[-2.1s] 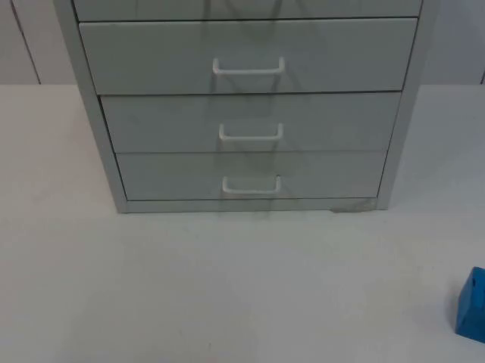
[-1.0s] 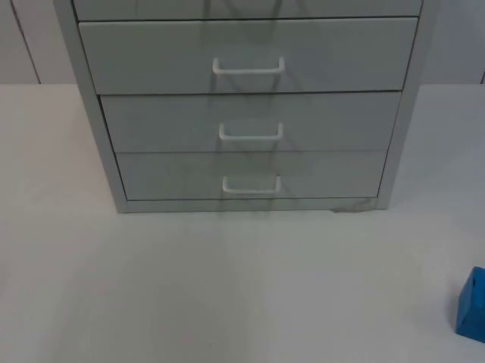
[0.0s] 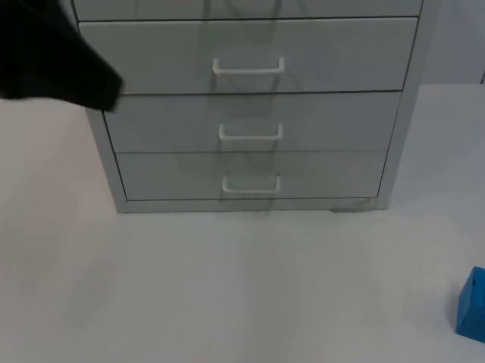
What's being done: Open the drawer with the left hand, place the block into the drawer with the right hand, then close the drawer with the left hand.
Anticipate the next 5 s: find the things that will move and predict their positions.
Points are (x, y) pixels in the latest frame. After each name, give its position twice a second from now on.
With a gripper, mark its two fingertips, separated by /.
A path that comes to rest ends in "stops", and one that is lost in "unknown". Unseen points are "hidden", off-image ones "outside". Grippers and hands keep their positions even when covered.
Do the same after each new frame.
gray drawer with white handle: (252, 175) (252, 175) (252, 175) (252, 175) (252, 175) (252, 175) (252, 182) (255, 209) (257, 233) stops
robot's left gripper: (38, 74)/(100, 90) (179, 147)/(204, 221) (223, 178)/(226, 247) (249, 202)/(248, 265) (253, 187)/(253, 243) (253, 197)/(253, 245) (246, 198)/(247, 203) (248, 264)/(248, 269) (253, 323)/(253, 329) (259, 319)/(257, 339) (257, 292)/(256, 355)

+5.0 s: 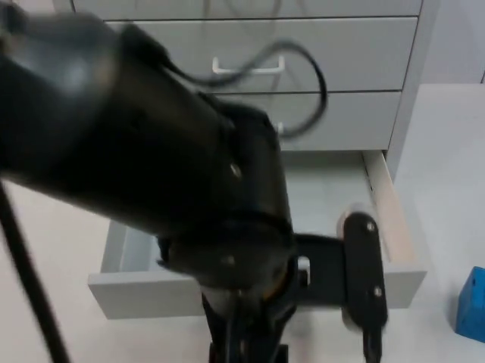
robot's left gripper: (257, 292)/(256, 355) (258, 169)/(272, 241) (181, 146)/(212, 200) outside/(45, 124) outside outside outside outside outside stops
robot's right gripper: outside outside outside outside outside outside outside outside outside (481, 270)/outside (483, 318)/outside

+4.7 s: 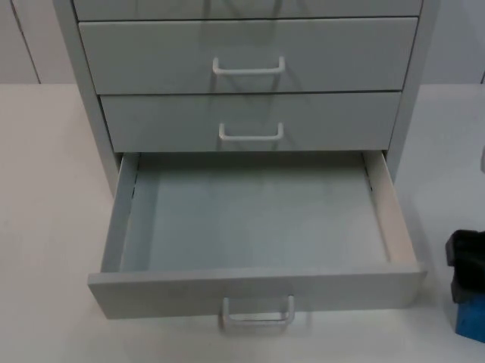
blue block: (477, 306) hidden hidden hidden (453, 230) (330, 197) (319, 223) (313, 239) stops
robot's right gripper: (476, 293)/outside outside outside outside (460, 252)/outside (319, 209)/(357, 202) (301, 241)/(336, 232) (292, 239)/(341, 226) (359, 171)/(419, 157) (434, 224)/outside outside

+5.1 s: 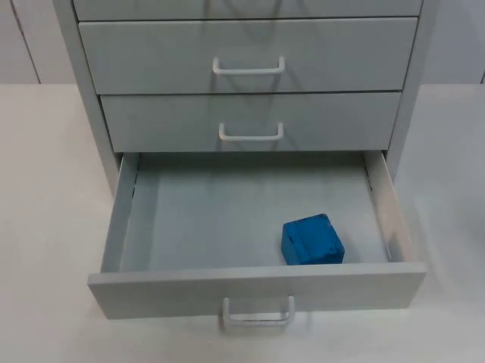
gray drawer with white handle: (256, 236) (256, 236) (256, 236) (256, 236) (256, 236) (256, 236) (256, 236) (256, 236) (255, 226) (253, 200) (252, 181)
blue block: (312, 241) (312, 241) (312, 241) (312, 241) (312, 241) (312, 241) (312, 241) (312, 241) (310, 226) (305, 187) hidden
robot's left gripper: outside outside outside outside outside (105, 186)/(105, 186) (222, 266)/(222, 266) (242, 316)/(242, 316) (244, 291)/(244, 291) (238, 220)/(238, 220) (202, 200)/(202, 200)

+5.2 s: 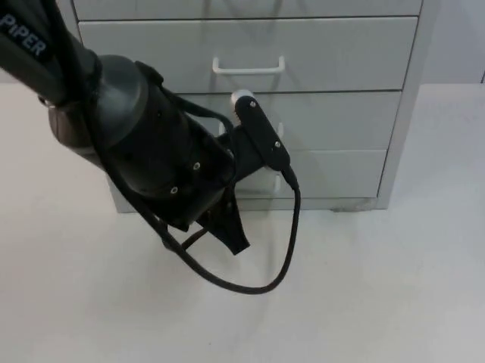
robot's left gripper: (205, 184)/(205, 184) (190, 212)/(190, 212) (219, 212)/(220, 212) (111, 138)/(111, 138) outside outside stops

